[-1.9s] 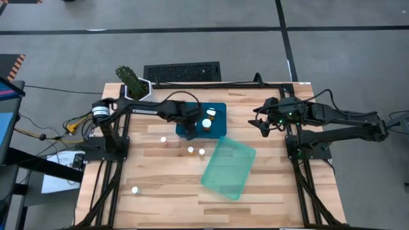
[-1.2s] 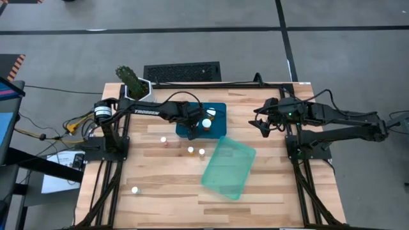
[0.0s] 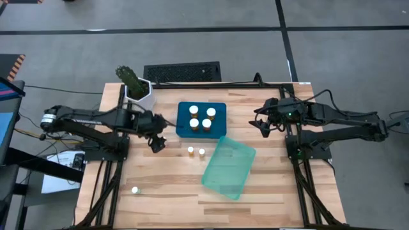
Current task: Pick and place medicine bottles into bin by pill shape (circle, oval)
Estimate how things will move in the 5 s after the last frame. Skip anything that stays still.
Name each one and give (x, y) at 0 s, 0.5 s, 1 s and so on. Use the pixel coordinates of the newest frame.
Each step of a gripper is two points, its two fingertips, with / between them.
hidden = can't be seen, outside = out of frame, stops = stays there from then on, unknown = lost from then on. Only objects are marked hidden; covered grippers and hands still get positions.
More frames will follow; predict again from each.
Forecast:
pink medicine bottle with white cap: (164, 142) (164, 142) (164, 142) (164, 142) (164, 142) (164, 142) (177, 134) (195, 124) (217, 127) hidden hidden
robot's left gripper: (161, 128)/(166, 139) (163, 132)/(167, 142) (162, 133)/(166, 144) (163, 135)/(166, 143) (163, 135)/(166, 144) (164, 138)/(166, 143) (169, 137)/(171, 140) (192, 119)/(194, 124) (226, 129)/(227, 134) (232, 145)/(232, 150) (230, 147)/(230, 152)

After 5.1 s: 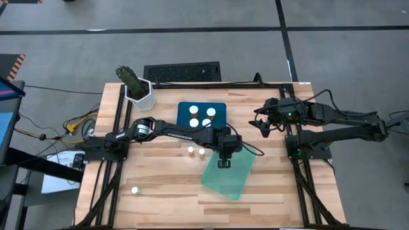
green medicine bottle with white cap: (136, 190) (136, 190) (136, 190) (136, 190) (136, 190) (136, 190) (136, 190) (136, 190) (138, 190) (144, 189) (174, 160)
robot's left gripper: (230, 147)/(230, 152) (230, 145)/(229, 155) (227, 138)/(226, 149) (185, 143)/(184, 155) (140, 180)/(140, 192) (138, 185)/(138, 197) (138, 183)/(138, 194) (137, 183)/(137, 194) (136, 186)/(136, 193) (139, 187)/(139, 192) (169, 163)/(170, 168)

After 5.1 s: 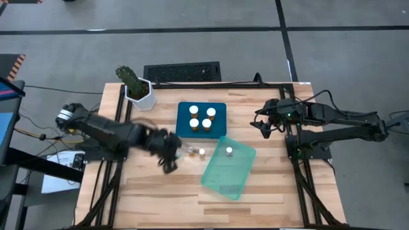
green medicine bottle with white cap: (181, 153) (217, 134) (241, 137) hidden hidden (231, 146) hidden hidden hidden hidden hidden
robot's left gripper: (176, 154)/(177, 159) (212, 129)/(213, 134) (240, 135)/(240, 140) (240, 145)/(240, 150) (238, 145)/(238, 150) (223, 144)/(222, 149) (221, 157)/(220, 162) (224, 159)/(223, 164) (223, 160)/(222, 165) (223, 154)/(222, 159) (222, 155)/(221, 160)

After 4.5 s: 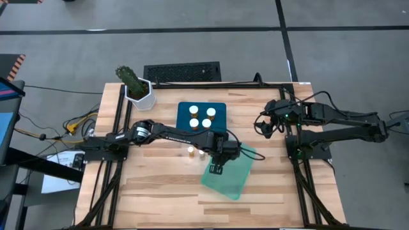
robot's left gripper: (223, 154)/(222, 159) (222, 155)/(221, 160) (222, 154)/(220, 162) (224, 150)/(222, 159) (201, 143)/(199, 153) (194, 146)/(192, 156) (193, 146)/(191, 155) (194, 147)/(192, 156) (193, 146)/(190, 154) (192, 148)/(190, 153) (195, 148)/(194, 153)

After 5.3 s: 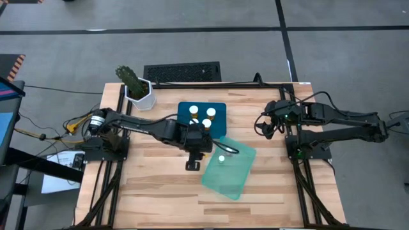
orange medicine bottle with white cap: (204, 154) (215, 165) hidden hidden hidden hidden hidden hidden hidden hidden (216, 167)
robot's left gripper: (204, 148)/(203, 154) (214, 159)/(213, 165) (219, 164)/(218, 169) (217, 162)/(216, 167) (217, 163)/(215, 168) (217, 163)/(215, 168) (217, 165)/(215, 170) (220, 162)/(217, 170) (216, 151)/(212, 161) (201, 143)/(198, 152) (205, 146)/(201, 155)

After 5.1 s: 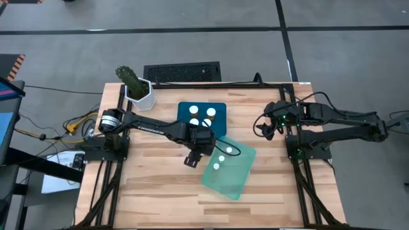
robot's left gripper: (205, 147)/(201, 155) (206, 148)/(202, 156) (204, 149)/(200, 157) (203, 150)/(201, 155) (202, 149)/(201, 154) (213, 159)/(211, 165) (214, 173)/(212, 179) (213, 175)/(211, 180) (213, 177)/(211, 182) (215, 175)/(211, 183) (219, 173)/(215, 182)

